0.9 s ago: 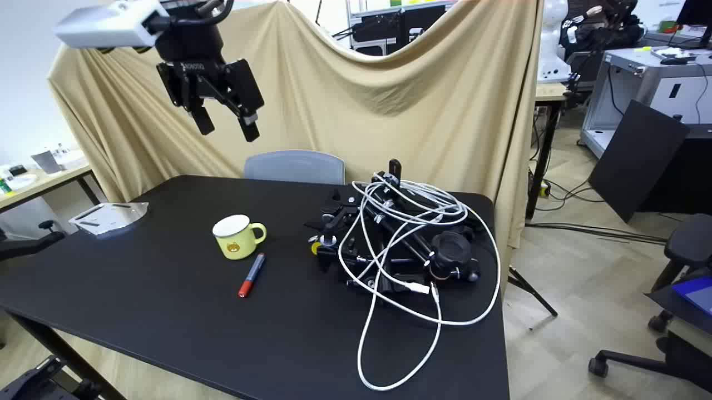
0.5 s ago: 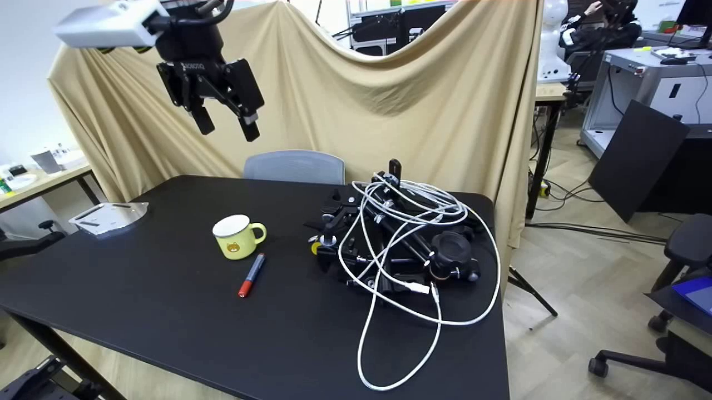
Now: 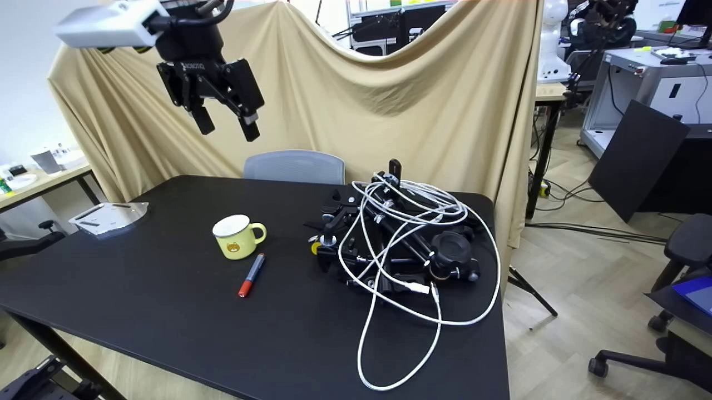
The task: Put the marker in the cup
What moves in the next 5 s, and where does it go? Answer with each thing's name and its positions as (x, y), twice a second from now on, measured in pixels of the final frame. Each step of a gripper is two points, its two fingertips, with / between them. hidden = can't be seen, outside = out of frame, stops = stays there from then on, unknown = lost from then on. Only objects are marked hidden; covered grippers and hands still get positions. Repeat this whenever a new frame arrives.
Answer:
gray marker with red cap: (251, 276) (251, 276) (251, 276) (251, 276) (251, 276) (251, 276) (252, 275) (253, 275) (254, 275) (248, 260) (239, 241)
black robot gripper: (208, 132)/(253, 140) (201, 170)/(246, 175) (195, 208)/(239, 209) (193, 238)/(237, 237) (199, 254)/(243, 253) (206, 269)/(250, 268) (216, 279)/(254, 279) (230, 283)/(255, 282) (243, 287)/(257, 286) (240, 274)/(249, 272) (230, 254)/(239, 252)

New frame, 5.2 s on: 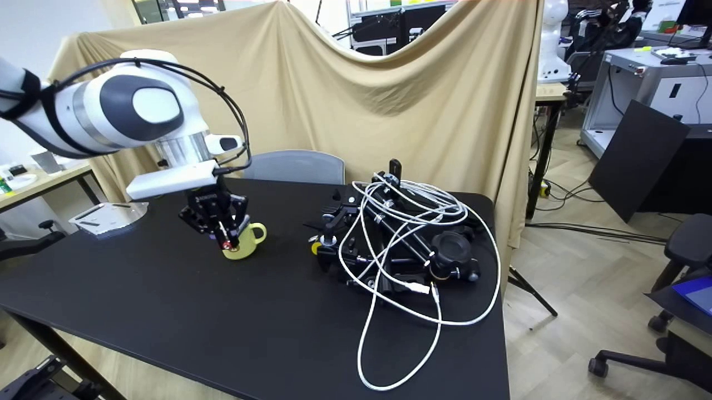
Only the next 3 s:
gray marker with red cap: (236, 233) (214, 220) (214, 223) (218, 227) (224, 230) (230, 235) (234, 240)
black robot gripper: (226, 247)/(235, 244) (200, 231)/(210, 229) (200, 231)/(210, 230) (204, 234)/(214, 233) (210, 235)/(219, 234) (210, 234)/(228, 233) (205, 231)/(236, 230)

